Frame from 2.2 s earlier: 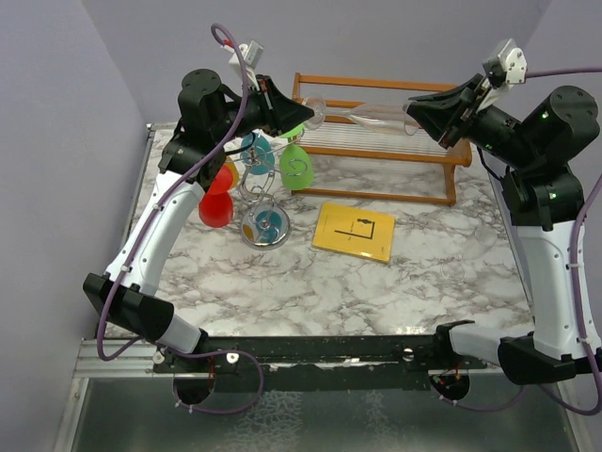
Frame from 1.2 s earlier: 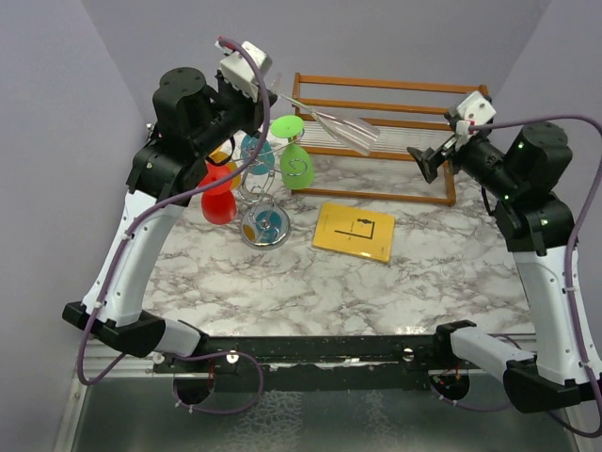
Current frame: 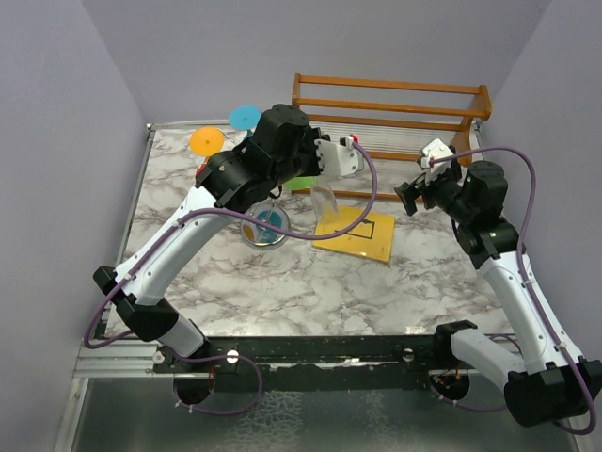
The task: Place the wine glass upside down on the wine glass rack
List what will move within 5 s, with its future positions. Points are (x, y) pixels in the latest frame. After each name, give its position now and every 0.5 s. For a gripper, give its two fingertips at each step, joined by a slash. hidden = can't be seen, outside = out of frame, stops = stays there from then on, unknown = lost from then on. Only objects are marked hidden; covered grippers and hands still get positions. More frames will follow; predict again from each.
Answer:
clear wine glass: (320, 191) (309, 189) (298, 188) (288, 196) (292, 196) (301, 200) (309, 204) (305, 201) (306, 201) (308, 201) (303, 198)
robot's left gripper: (309, 144)/(309, 146) (300, 149)/(300, 150) (290, 145)/(291, 147) (284, 152)/(284, 154) (288, 152)/(288, 154) (296, 149)/(296, 151) (303, 155)/(303, 157) (304, 158)/(305, 161) (307, 156)/(308, 163) (309, 161)/(310, 168) (311, 162)/(312, 170)

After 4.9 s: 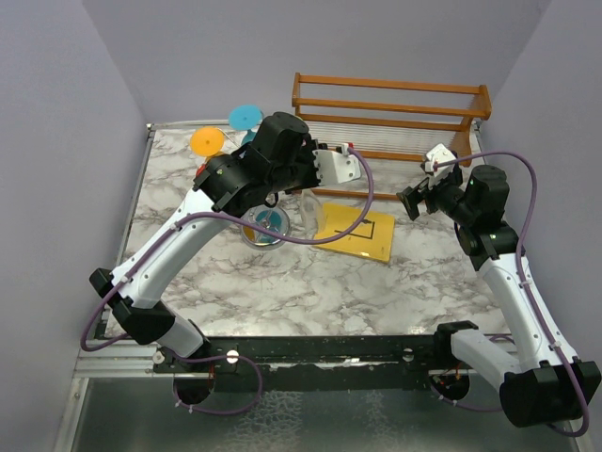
clear wine glass: (306, 199) (290, 192) stops
clear wine glass: (469, 251) (469, 251) (469, 251) (469, 251) (469, 251) (469, 251) (469, 251) (469, 251) (469, 251) (463, 247) (447, 217)
robot's left gripper: (311, 162)/(312, 170) (314, 161)/(317, 175) (322, 157)/(329, 183) (308, 137)/(326, 175) (290, 140)/(312, 178) (279, 142)/(303, 178) (276, 141)/(300, 177) (278, 140)/(301, 177) (279, 141)/(303, 177) (280, 141)/(304, 178) (283, 137)/(310, 173)
robot's right gripper: (398, 192)/(426, 169) (399, 192)/(427, 169) (414, 183)/(448, 162) (476, 193)/(519, 188) (493, 215)/(536, 216) (489, 227)/(527, 228) (491, 231)/(517, 230) (486, 230)/(507, 229) (488, 231)/(499, 230) (483, 230)/(486, 230) (473, 202)/(475, 202)

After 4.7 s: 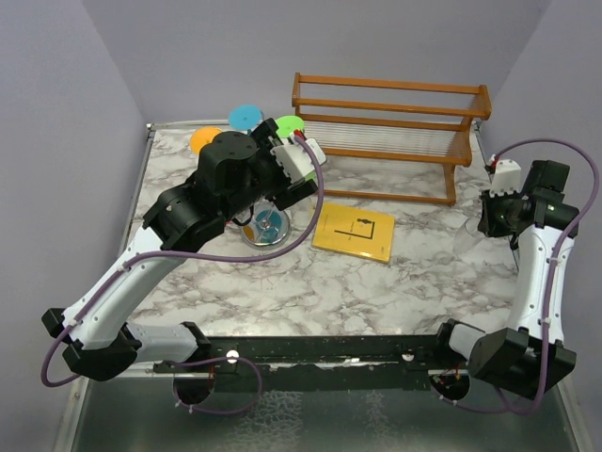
clear wine glass: (459, 245) (441, 202) (425, 166) (408, 129) (396, 122) (390, 124) (388, 125) (388, 126) (387, 130) (373, 132) (348, 152)
robot's left gripper: (280, 140)/(304, 177) (285, 136)/(312, 172) (298, 130)/(328, 160) (278, 101)/(312, 118) (289, 106)/(316, 119) (311, 114)/(330, 121) (325, 120)/(331, 123) (328, 123)/(334, 126) (333, 128)/(334, 128) (322, 124)/(323, 125) (292, 108)/(294, 109)
robot's right gripper: (480, 226)/(483, 226) (470, 193)/(472, 193) (475, 140)/(478, 139) (457, 109)/(459, 108) (440, 112)/(441, 110) (434, 111)/(436, 109) (434, 110)/(436, 108) (434, 110)/(436, 108) (433, 113)/(434, 111) (428, 125)/(435, 113) (427, 139)/(445, 116)

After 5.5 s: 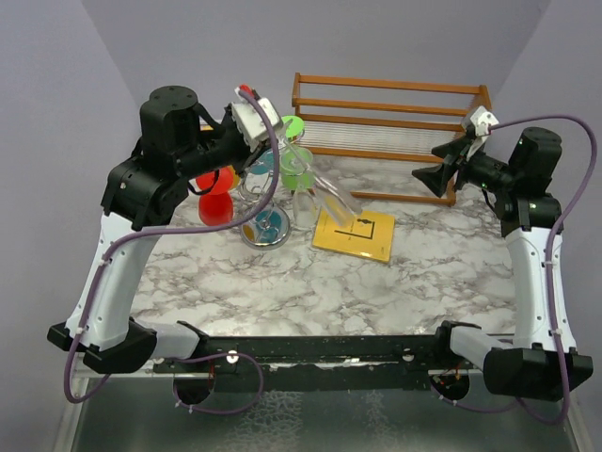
clear wine glass: (318, 183) (294, 206) (280, 212) (270, 210) (264, 212) (258, 213) (256, 218) (264, 224) (266, 224) (265, 223) (262, 219)
robot's left gripper: (277, 137)/(279, 140) (268, 172)/(268, 174) (261, 169)/(262, 171) (256, 169)/(256, 171) (249, 170)/(249, 172) (242, 174)/(242, 176) (242, 177)/(243, 179) (254, 181)/(254, 184) (259, 183)/(259, 186) (262, 184)/(263, 191) (266, 184)/(267, 196)
robot's right gripper: (413, 170)/(430, 150) (406, 188)/(422, 168) stops

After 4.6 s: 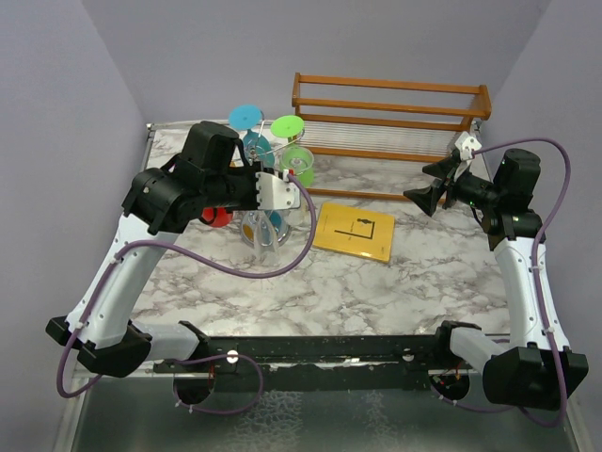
clear wine glass: (265, 223) (261, 218) (258, 213) stops
robot's left gripper: (263, 185)/(263, 192) (266, 183)/(267, 197) (267, 173)/(271, 201) (267, 155)/(281, 191) (240, 125)/(274, 161) (187, 105)/(234, 131) (120, 129)/(173, 133) (105, 157)/(151, 149) (110, 143)/(155, 137) (107, 159)/(154, 153) (94, 166)/(143, 157)
robot's right gripper: (405, 191)/(422, 169) (405, 191)/(422, 169) (406, 191)/(423, 169) (410, 185)/(429, 163) (415, 183)/(438, 163) (423, 179)/(455, 161) (427, 162)/(460, 149) (428, 152)/(462, 138) (435, 136)/(473, 119) (438, 144)/(478, 126) (443, 153)/(485, 136)

